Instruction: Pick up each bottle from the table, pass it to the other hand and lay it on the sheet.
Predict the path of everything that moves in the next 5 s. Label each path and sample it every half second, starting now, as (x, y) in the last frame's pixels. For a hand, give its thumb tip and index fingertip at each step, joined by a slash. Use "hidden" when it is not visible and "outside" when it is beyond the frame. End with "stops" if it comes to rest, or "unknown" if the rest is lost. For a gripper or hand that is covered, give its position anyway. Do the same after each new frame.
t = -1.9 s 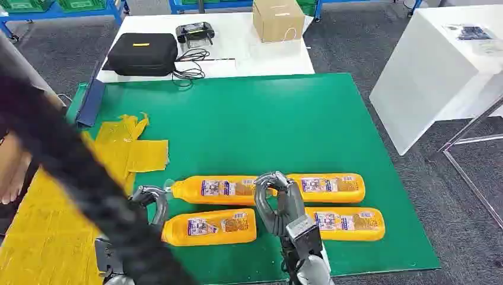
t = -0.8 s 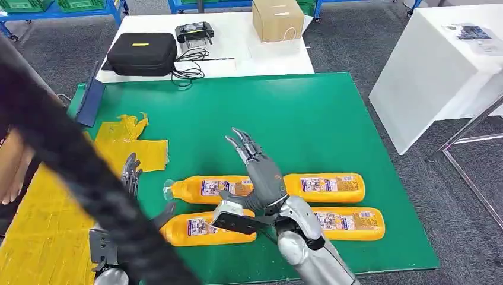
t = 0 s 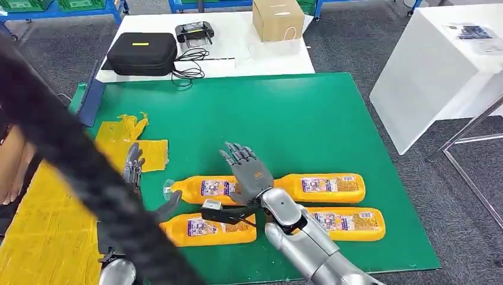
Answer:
orange detergent bottle: (216, 190) (215, 186) (215, 186) (215, 185) (217, 182) (207, 165) (233, 134) (219, 145) (196, 165) (192, 169) (191, 169)
left robot hand: (180, 191)/(144, 159) (188, 189)/(149, 154) (193, 190)/(155, 155) (195, 189)/(159, 154) (196, 188)/(161, 154) (198, 189)/(163, 154) (195, 188)/(163, 154) (195, 187)/(167, 150) (196, 186)/(176, 142) (195, 188)/(185, 139) (194, 182)/(187, 140)
right robot hand: (230, 194)/(219, 151) (227, 198)/(215, 154) (228, 202)/(217, 161) (232, 202)/(223, 163) (235, 200)/(227, 165) (231, 188)/(226, 151) (242, 166)/(256, 132) (229, 178)/(242, 140) (211, 198)/(216, 155) (210, 203)/(213, 160) (208, 203)/(212, 159)

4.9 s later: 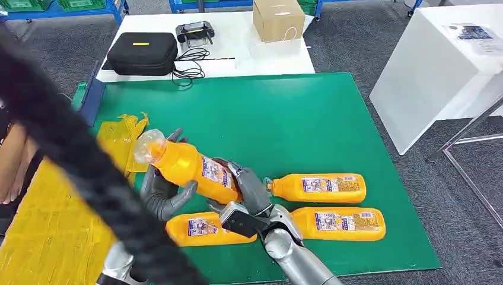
orange detergent bottle: (192, 169) (190, 170) (189, 170) (158, 157) (119, 154) (105, 178) (109, 175) (108, 180) (111, 178) (127, 113) (138, 65)
orange detergent bottle: (204, 228) (204, 228) (204, 228) (204, 228) (204, 228) (204, 228) (204, 228) (204, 227) (204, 224) (205, 217) (207, 206)
left robot hand: (194, 183)/(187, 139) (193, 182)/(189, 141) (195, 181)/(191, 142) (168, 171)/(160, 132) (136, 170)/(133, 133) (130, 191)/(141, 159) (133, 188)/(136, 150) (144, 170)/(121, 130) (141, 158)/(105, 117) (137, 155)/(94, 115) (138, 158)/(95, 119)
right robot hand: (208, 202)/(212, 159) (206, 203)/(210, 160) (204, 206)/(211, 154) (214, 206)/(229, 146) (221, 218)/(231, 157) (211, 246)/(201, 188) (215, 254)/(197, 202) (225, 253)/(203, 209) (229, 246)/(207, 206) (230, 238)/(215, 199) (231, 228)/(223, 188)
human hand on the right: (19, 189)/(6, 202) (19, 189)/(6, 202) (19, 189)/(6, 202) (19, 189)/(6, 202) (19, 189)/(6, 202) (19, 189)/(6, 202) (19, 189)/(6, 202) (10, 186)/(3, 199) (59, 166)/(66, 177) (103, 106)/(123, 110) (124, 71)/(149, 71)
human hand on the left: (22, 183)/(14, 198) (22, 183)/(14, 198) (22, 183)/(14, 198) (22, 183)/(14, 198) (22, 183)/(14, 198) (22, 183)/(14, 198) (22, 183)/(14, 198) (7, 188)/(7, 201) (2, 189)/(5, 200) stops

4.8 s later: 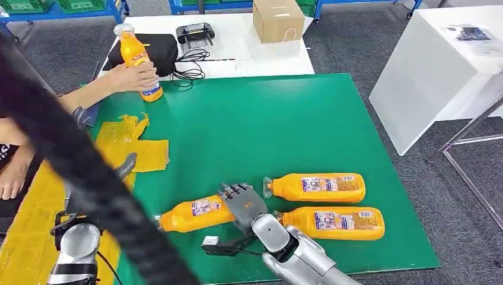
orange detergent bottle: (205, 213) (210, 195) (215, 178) (207, 172) (189, 175) (172, 177) (165, 179) (165, 180) (167, 180) (175, 179) (142, 175)
left robot hand: (134, 154)/(88, 115) (144, 164)/(105, 124) (153, 173)/(122, 134) (163, 181)/(140, 141) (173, 187)/(158, 145) (183, 194)/(176, 150) (187, 195)/(182, 155) (187, 194)/(181, 160) (188, 194)/(178, 164) (195, 194)/(172, 162) (160, 187)/(147, 156)
right robot hand: (230, 234)/(219, 194) (233, 220)/(228, 180) (236, 206)/(238, 167) (227, 203)/(231, 163) (211, 207)/(213, 166) (194, 211)/(196, 168) (186, 212)/(188, 170) (184, 212)/(188, 171) (184, 212)/(188, 172) (188, 216)/(194, 171) (213, 202)/(229, 149)
human hand on the right: (126, 65)/(153, 65) (120, 80)/(142, 81) (115, 95)/(130, 97) (99, 108)/(112, 112) (77, 121)/(89, 126) (54, 133)/(66, 141) (46, 138)/(57, 146) stops

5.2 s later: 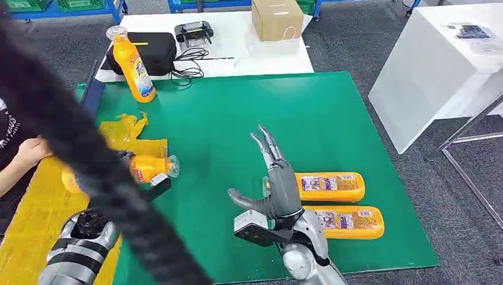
orange detergent bottle: (118, 172) (118, 185) (120, 172) (120, 173) (121, 173) (126, 163) (121, 106) (120, 84) stops
orange detergent bottle: (317, 187) (317, 187) (317, 187) (317, 187) (317, 187) (317, 186) (317, 181) (314, 178) (309, 176) (303, 173) (272, 154)
left robot hand: (135, 183)/(132, 154) (134, 197)/(132, 166) (134, 189)/(132, 154) (134, 182)/(126, 147) (136, 176)/(118, 141) (139, 171)/(107, 138) (145, 173)/(110, 142) (151, 174)/(116, 142) (157, 173)/(123, 140) (163, 172)/(130, 138) (187, 190)/(165, 151)
right robot hand: (229, 191)/(251, 135) (232, 187)/(256, 131) (233, 187)/(255, 131) (243, 191)/(255, 137) (264, 194)/(267, 143) (321, 197)/(319, 150) (334, 197)/(334, 154) (336, 196)/(336, 156) (331, 193)/(329, 157) (326, 191)/(323, 158) (289, 181)/(296, 146)
human hand on the right: (44, 139)/(55, 145) (44, 139)/(55, 145) (44, 138)/(55, 145) (60, 156)/(72, 171) (72, 168)/(84, 188) (76, 153)/(91, 165) (112, 120)/(132, 125) (107, 116)/(127, 120) (76, 131)/(92, 139) (46, 146)/(57, 157) (46, 145)/(58, 157)

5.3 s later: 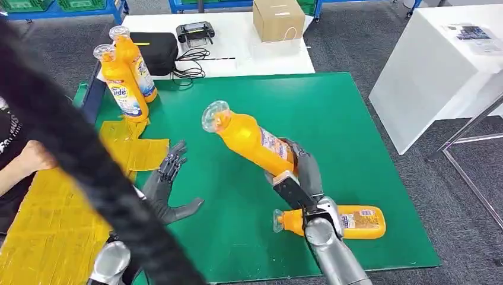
orange detergent bottle: (254, 142) (217, 163) (192, 177) (189, 183) (189, 185) (188, 186) (179, 182) (135, 161) (123, 164) (120, 173) (119, 178)
left robot hand: (202, 201)/(186, 159) (206, 200)/(190, 156) (206, 204)/(198, 150) (209, 208)/(203, 152) (210, 209)/(199, 161) (211, 208)/(198, 168) (201, 202)/(188, 166) (145, 175)/(127, 148) (134, 174)/(119, 145) (134, 179)/(123, 146) (134, 182)/(126, 145)
right robot hand: (267, 175)/(279, 139) (236, 195)/(244, 154) (209, 213)/(218, 172) (201, 223)/(210, 182) (199, 226)/(209, 185) (199, 228)/(210, 183) (203, 226)/(216, 176) (225, 212)/(245, 152) (228, 208)/(248, 147) (226, 207)/(244, 147) (225, 207)/(241, 148)

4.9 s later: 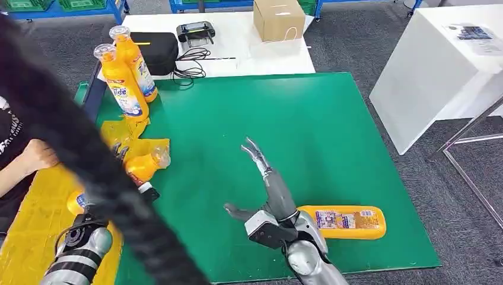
orange detergent bottle: (118, 180) (122, 167) (135, 181) (150, 214) (149, 196) (134, 93) (157, 86) (158, 88) stops
orange detergent bottle: (332, 223) (332, 223) (332, 223) (336, 220) (354, 214) (360, 211) (360, 211) (360, 210) (359, 209) (357, 206) (347, 197)
left robot hand: (134, 183)/(127, 147) (138, 179)/(123, 139) (130, 178)/(102, 146) (126, 197)/(99, 159) (126, 203)/(99, 164) (127, 205)/(101, 166) stops
right robot hand: (225, 206)/(241, 146) (228, 211)/(240, 154) (237, 226)/(238, 171) (280, 229)/(279, 178) (309, 223)/(307, 175) (322, 223)/(316, 177) (329, 225)/(322, 179) (345, 226)/(340, 182) (361, 227)/(358, 186) (371, 226)/(371, 188) (363, 220)/(365, 185)
human hand on the right: (47, 144)/(59, 157) (46, 142)/(57, 157) (46, 142)/(57, 157) (89, 181)/(105, 193) (115, 187)/(130, 204) (112, 100)/(140, 112) (139, 102)/(163, 108) (100, 131)/(111, 140) (60, 159)/(59, 173) (30, 181)/(19, 199) (35, 179)/(24, 199)

